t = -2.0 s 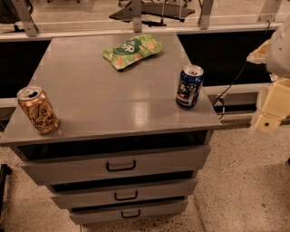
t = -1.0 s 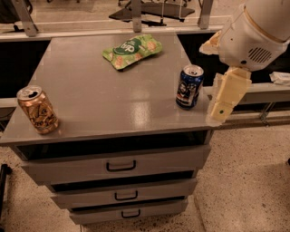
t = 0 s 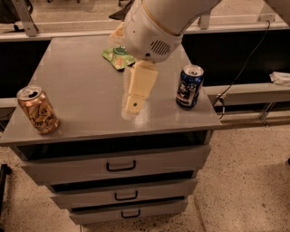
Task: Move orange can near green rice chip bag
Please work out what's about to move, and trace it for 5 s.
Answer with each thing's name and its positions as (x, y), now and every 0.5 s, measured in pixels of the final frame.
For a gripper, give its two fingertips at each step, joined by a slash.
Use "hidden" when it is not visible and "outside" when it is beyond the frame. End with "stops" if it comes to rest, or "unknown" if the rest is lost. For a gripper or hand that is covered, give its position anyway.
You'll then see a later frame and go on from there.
orange can: (39, 111) (39, 111) (39, 111) (39, 111) (39, 111) (38, 110) (35, 107) (44, 91) (56, 81) (69, 73) (83, 65)
robot gripper: (128, 116)/(109, 40) (103, 117)/(90, 41) (66, 123)/(56, 50) (44, 129)/(35, 60) (36, 130)/(31, 67) (30, 127)/(30, 75) (23, 119)/(28, 87) (30, 101)/(36, 73) (41, 90)/(48, 63) (55, 81)/(62, 55) (68, 73)/(75, 47)

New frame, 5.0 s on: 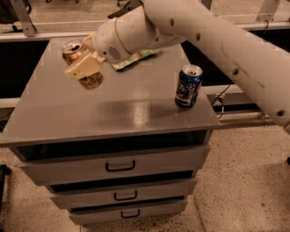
orange can: (83, 65) (112, 47) (133, 35) (137, 37) (140, 39) (145, 35) (147, 33) (147, 36) (149, 41) (155, 49) (154, 50)
robot gripper: (68, 73)/(75, 47) (99, 56)/(106, 30) (119, 43)/(127, 19) (123, 45)/(130, 21) (126, 46)/(134, 23) (131, 40)/(139, 22) (133, 35)/(142, 22) (133, 37)/(142, 24) (132, 41)/(143, 29) (129, 50)/(147, 28) (129, 53)/(148, 31)

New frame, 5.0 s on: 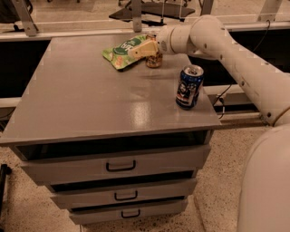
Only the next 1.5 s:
robot gripper: (129, 53)/(148, 31) (144, 49)/(170, 27) (153, 48)/(182, 25) (156, 48)/(186, 25)

